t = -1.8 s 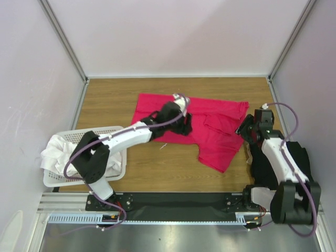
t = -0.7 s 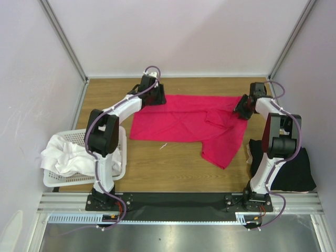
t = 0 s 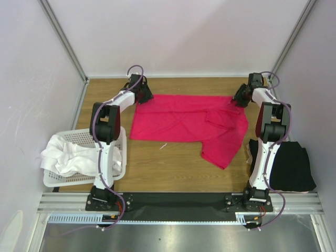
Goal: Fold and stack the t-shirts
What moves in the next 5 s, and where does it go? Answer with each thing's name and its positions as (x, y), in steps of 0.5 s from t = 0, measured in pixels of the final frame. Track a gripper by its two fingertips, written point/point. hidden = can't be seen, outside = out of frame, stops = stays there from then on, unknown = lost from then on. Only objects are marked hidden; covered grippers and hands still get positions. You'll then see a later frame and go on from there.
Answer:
red t-shirt: (195, 122) (197, 113) (197, 111) stops
robot's left gripper: (147, 101)/(153, 98) (149, 93)/(154, 90) (145, 83)/(154, 78) (128, 87)/(140, 81) (131, 120)/(143, 115) (129, 121)/(141, 116) (130, 126)/(140, 120) (130, 130)/(139, 125) (132, 130)/(140, 126) (137, 129)/(137, 129) (136, 123)/(136, 123)
robot's right gripper: (231, 102)/(236, 105) (230, 89)/(234, 93) (228, 77)/(237, 84) (235, 97)/(246, 107) (232, 138)/(241, 146) (230, 141)/(237, 146) (234, 143)/(234, 143) (234, 141)/(234, 141) (234, 140)/(234, 140) (234, 140)/(234, 140) (235, 125)/(235, 125)

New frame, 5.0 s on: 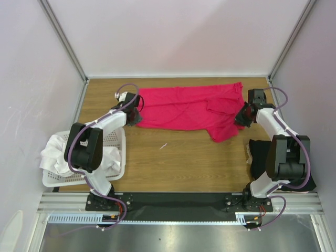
red t-shirt: (196, 109) (194, 105) (193, 102) (193, 101) (193, 100) (193, 100) stops
robot's left gripper: (136, 122)/(136, 122) (135, 111)/(135, 111) (135, 109)/(135, 109) (135, 105)/(135, 105) (136, 101)/(136, 101) (136, 100)/(136, 100) (135, 100)/(135, 100) (134, 98)/(134, 98) (130, 93)/(138, 88) (133, 102)/(146, 97) (132, 109)/(143, 104)
robot's right gripper: (235, 123)/(235, 123) (240, 108)/(240, 108) (240, 95)/(240, 95) (238, 92)/(238, 92) (238, 90)/(238, 90) (236, 89)/(236, 89) (233, 87)/(233, 87) (233, 86)/(233, 86) (231, 73)/(240, 78) (239, 105)/(246, 109) (240, 108)/(246, 109)

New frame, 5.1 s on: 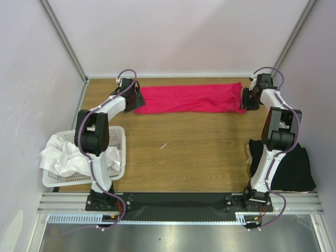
robot's left gripper: (131, 110)/(143, 105) (131, 107)/(142, 103) (132, 109)/(143, 105) (134, 108)/(141, 106) (136, 108)/(136, 108) (132, 108)/(132, 108) (125, 108)/(135, 105) (135, 87)/(146, 83) (163, 93)/(172, 90) (163, 95)/(173, 92) (163, 99)/(172, 95)
robot's right gripper: (240, 108)/(246, 109) (241, 107)/(243, 107) (240, 108)/(243, 108) (242, 109)/(242, 109) (244, 110)/(244, 110) (248, 111)/(248, 111) (241, 107)/(247, 108) (226, 95)/(233, 98) (222, 98)/(228, 105) (221, 99)/(226, 106) (221, 99)/(224, 104)

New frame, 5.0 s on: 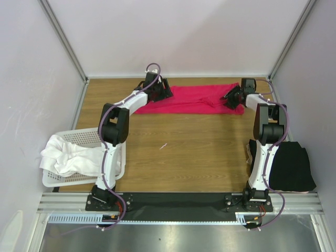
red t-shirt: (189, 100) (189, 100) (189, 99) (191, 103) (194, 107) (194, 113) (193, 118) stops
robot's left gripper: (163, 99)/(172, 95) (161, 99)/(171, 96) (159, 101)/(169, 97) (158, 101)/(167, 97) (152, 102)/(162, 97) (145, 113)/(154, 109) (140, 120)/(151, 118) (172, 93)/(184, 93) (192, 106)/(203, 105) (191, 108)/(202, 107) (191, 108)/(202, 107)
robot's right gripper: (221, 99)/(224, 104) (221, 98)/(224, 102) (221, 96)/(222, 97) (225, 102)/(231, 110) (230, 108)/(237, 115) (230, 109)/(237, 116) (233, 117)/(241, 124) (238, 103)/(245, 109) (237, 115)/(240, 118) (237, 115)/(239, 117) (237, 112)/(240, 114)

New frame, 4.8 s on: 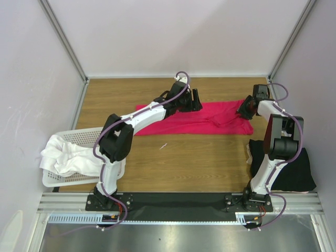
robot's left gripper: (191, 108)/(202, 107) (191, 109)/(202, 108) (188, 112)/(199, 112) (186, 116)/(197, 117) (187, 116)/(197, 118) (193, 110)/(204, 113) (184, 116)/(196, 120) (174, 117)/(185, 120) (167, 120)/(179, 122) (155, 112)/(167, 113) (145, 118)/(157, 118)
robot's right gripper: (236, 113)/(240, 116) (236, 113)/(239, 115) (237, 109)/(237, 109) (233, 103)/(233, 103) (230, 98)/(232, 100) (227, 92)/(236, 102) (216, 107)/(226, 119) (210, 105)/(219, 116) (203, 97)/(213, 107) (205, 86)/(217, 95) (221, 116)/(233, 126)

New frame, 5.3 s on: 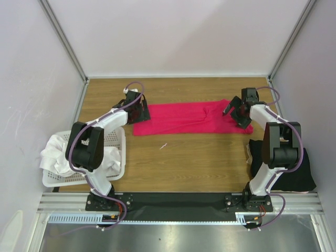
robot's left gripper: (136, 121)/(148, 118) (135, 119)/(146, 116) (134, 117)/(145, 114) (134, 108)/(147, 107) (148, 104)/(159, 107) (135, 111)/(146, 112) (134, 117)/(142, 117) (138, 117)/(138, 117) (134, 116)/(134, 116) (134, 115)/(134, 115) (131, 112)/(131, 112)
robot's right gripper: (224, 115)/(236, 125) (230, 117)/(242, 127) (237, 124)/(249, 133) (235, 106)/(248, 116) (230, 107)/(242, 116) (242, 124)/(251, 130) (247, 127)/(252, 131) (248, 128)/(252, 131) (251, 130)/(253, 131) (247, 126)/(254, 130) (242, 125)/(248, 128)

